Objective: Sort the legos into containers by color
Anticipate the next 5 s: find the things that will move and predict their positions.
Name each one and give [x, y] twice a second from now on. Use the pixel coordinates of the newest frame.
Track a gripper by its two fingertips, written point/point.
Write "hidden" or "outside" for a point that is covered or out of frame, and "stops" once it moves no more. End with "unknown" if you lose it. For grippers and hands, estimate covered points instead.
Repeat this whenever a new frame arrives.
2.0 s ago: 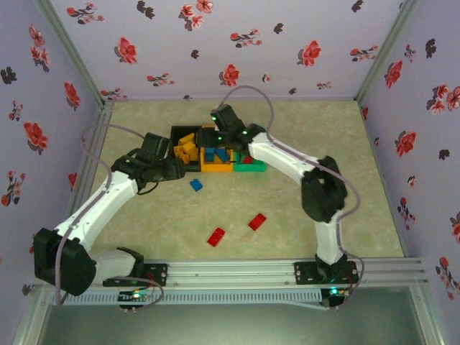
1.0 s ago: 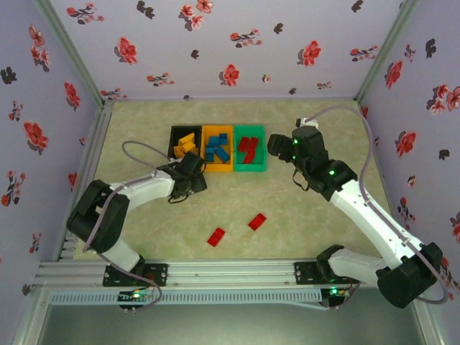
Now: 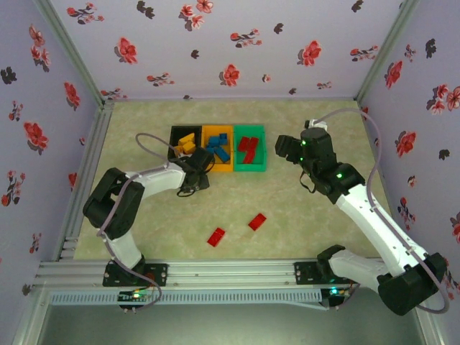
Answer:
robot's left gripper: [192, 185]/[202, 183] [193, 184]/[201, 182] [202, 160]/[209, 160] [206, 143]/[223, 143] [197, 150]/[215, 150] [189, 158]/[208, 158] [188, 158]/[207, 158] [187, 159]/[206, 159] [187, 160]/[206, 160] [186, 160]/[205, 160] [188, 164]/[207, 164]
robot's right gripper: [284, 140]/[305, 146] [285, 140]/[306, 146] [285, 140]/[306, 146] [287, 145]/[308, 151] [282, 162]/[302, 166] [256, 210]/[277, 212] [248, 218]/[268, 221] [241, 217]/[258, 218] [246, 221]/[256, 221] [249, 197]/[257, 197] [252, 143]/[261, 144]

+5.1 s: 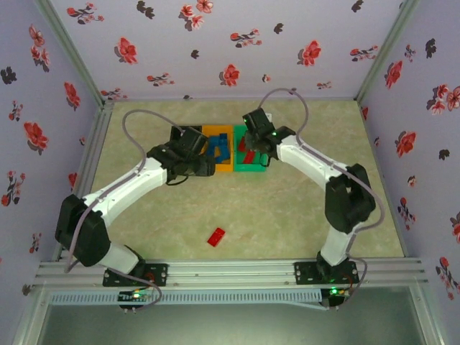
red lego brick: [216, 236] [216, 236] [216, 236] [216, 236] [216, 236] [216, 236] hidden hidden [249, 154] [251, 157] [251, 157]
robot's left gripper: [190, 165]/[210, 166] [197, 194]/[217, 197] [204, 212]/[224, 217] [210, 229]/[227, 236] [210, 234]/[223, 240] [215, 233]/[222, 236] [232, 196]/[240, 199] [240, 149]/[247, 150] [237, 142]/[252, 144] [223, 133]/[243, 135] [193, 128]/[220, 131]
robot's right gripper: [251, 140]/[260, 141] [253, 146]/[271, 150] [277, 139]/[298, 146] [281, 142]/[302, 150] [282, 144]/[303, 151] [283, 144]/[304, 151] [285, 149]/[307, 154] [288, 151]/[311, 157] [288, 151]/[311, 157] [288, 151]/[313, 157] [289, 152]/[316, 159]

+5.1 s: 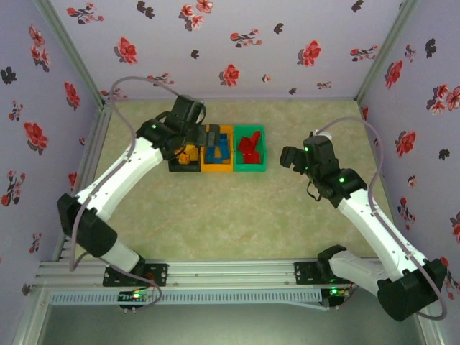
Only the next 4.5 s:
robot's left gripper: [185, 130]/[213, 132] [126, 140]/[157, 136] [105, 161]/[132, 153] [115, 166]/[141, 160] [123, 167]/[147, 162] [122, 162]/[146, 157] stops
robot's right gripper: [289, 152]/[316, 159] [296, 155]/[324, 162] [307, 156]/[336, 164] [315, 155]/[341, 165] [316, 157]/[341, 166] [318, 158]/[344, 166] [316, 158]/[340, 164] [308, 159]/[331, 163] stops

